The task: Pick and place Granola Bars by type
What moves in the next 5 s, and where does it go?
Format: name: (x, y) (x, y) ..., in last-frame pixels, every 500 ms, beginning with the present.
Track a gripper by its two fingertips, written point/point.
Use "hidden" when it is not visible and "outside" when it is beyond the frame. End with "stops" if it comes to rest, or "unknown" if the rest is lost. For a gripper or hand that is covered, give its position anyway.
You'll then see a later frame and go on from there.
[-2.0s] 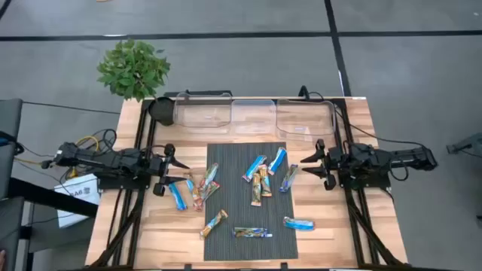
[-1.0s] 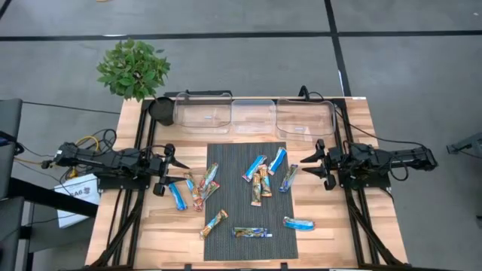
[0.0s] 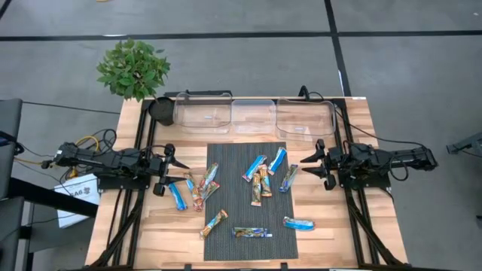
robot's left gripper: (190, 169)/(187, 179) (190, 170)/(187, 180) (194, 161)/(194, 171) (205, 161)/(206, 170) (213, 163)/(215, 172) (207, 158)/(211, 166) (208, 163)/(212, 170) (207, 166)/(212, 173) (207, 170)/(215, 179) (211, 171)/(217, 178) (213, 172)/(216, 176)

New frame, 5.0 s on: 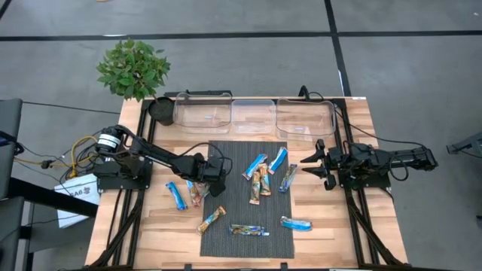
green and red granola bar: (209, 178) (212, 177) (230, 168) (239, 157) (242, 144) (241, 121) (233, 102) (235, 96) (243, 91) (249, 98) (247, 111)
robot's left gripper: (213, 172)/(216, 176) (220, 173)/(222, 176) (238, 165)/(240, 169) (248, 152)/(249, 156) (248, 145)/(250, 149) (243, 115)/(246, 118) (234, 96)/(237, 99) (233, 94)/(236, 96) (247, 89)/(250, 91) (253, 101)/(255, 102) (244, 106)/(247, 107)

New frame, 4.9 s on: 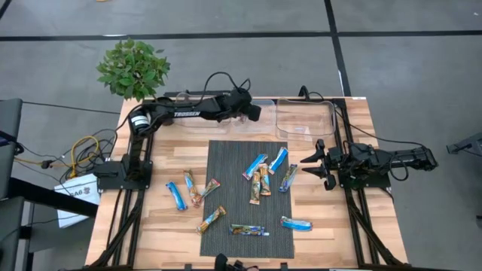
robot's left gripper: (246, 105)/(249, 106) (243, 106)/(246, 107) (242, 107)/(247, 108) (246, 106)/(252, 109) (263, 119)/(266, 125) (267, 153)/(266, 161) (259, 179)/(257, 186) (244, 194)/(243, 201) (224, 199)/(227, 206) (196, 193)/(203, 197) (188, 186)/(195, 189)

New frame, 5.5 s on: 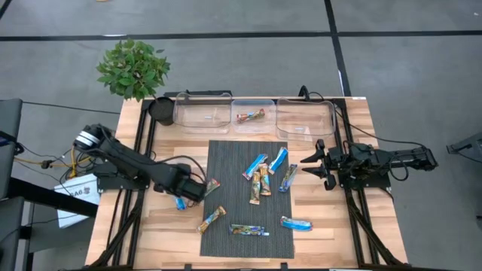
blue granola bar: (176, 196) (176, 196) (176, 196) (176, 196) (175, 196) (182, 189) (190, 182) (197, 171) (201, 154) (205, 143) (206, 131)
robot's left gripper: (180, 190)/(187, 192) (166, 193)/(174, 193) (170, 193)/(177, 192) (172, 194)/(179, 193) (171, 194)/(177, 194) (177, 193)/(178, 193) (186, 186)/(187, 186) (204, 167)/(204, 167) (205, 147)/(206, 147) (207, 139)/(208, 140) (208, 127)/(209, 127)

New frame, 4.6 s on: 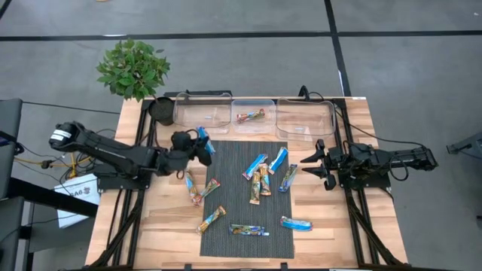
blue granola bar: (206, 142) (208, 130) (216, 125) (235, 114) (264, 105) (277, 105) (280, 107) (281, 109) (282, 111) (285, 114) (289, 117)
robot's left gripper: (208, 136)/(209, 136) (208, 125)/(209, 125) (213, 121)/(213, 121) (238, 109)/(239, 109) (268, 101)/(268, 101) (282, 102)/(282, 103) (283, 106)/(284, 106) (285, 108)/(285, 109) (285, 108)/(286, 109) (288, 111)/(288, 112) (292, 115)/(293, 116)
robot's right gripper: (302, 169)/(300, 163) (302, 169)/(300, 163) (302, 169)/(300, 163) (302, 169)/(300, 163) (302, 169)/(300, 163) (302, 169)/(300, 163) (302, 169)/(300, 163) (302, 169)/(300, 163) (302, 165)/(301, 160) (304, 137)/(306, 132) (300, 132)/(304, 125)

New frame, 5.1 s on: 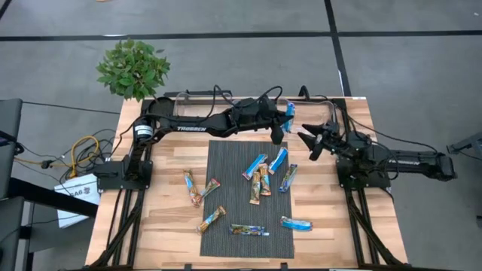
blue granola bar: (289, 117) (289, 117) (289, 116) (288, 114) (289, 111) (293, 110) (298, 113) (294, 117) (293, 123) (295, 127) (295, 127)
robot's left gripper: (292, 115)/(293, 116) (292, 115)/(293, 116) (292, 115)/(293, 115) (289, 111)/(290, 112) (283, 100)/(289, 110) (280, 95)/(289, 109) (280, 97)/(287, 111) stops
robot's right gripper: (297, 132)/(301, 125) (287, 128)/(292, 120) (282, 123)/(287, 116) (285, 118)/(286, 117) (287, 118)/(288, 117) (296, 115)/(298, 114) (296, 118)/(297, 118) (289, 121)/(291, 121) (289, 119)/(293, 119) (282, 121)/(286, 119) (284, 132)/(286, 126)

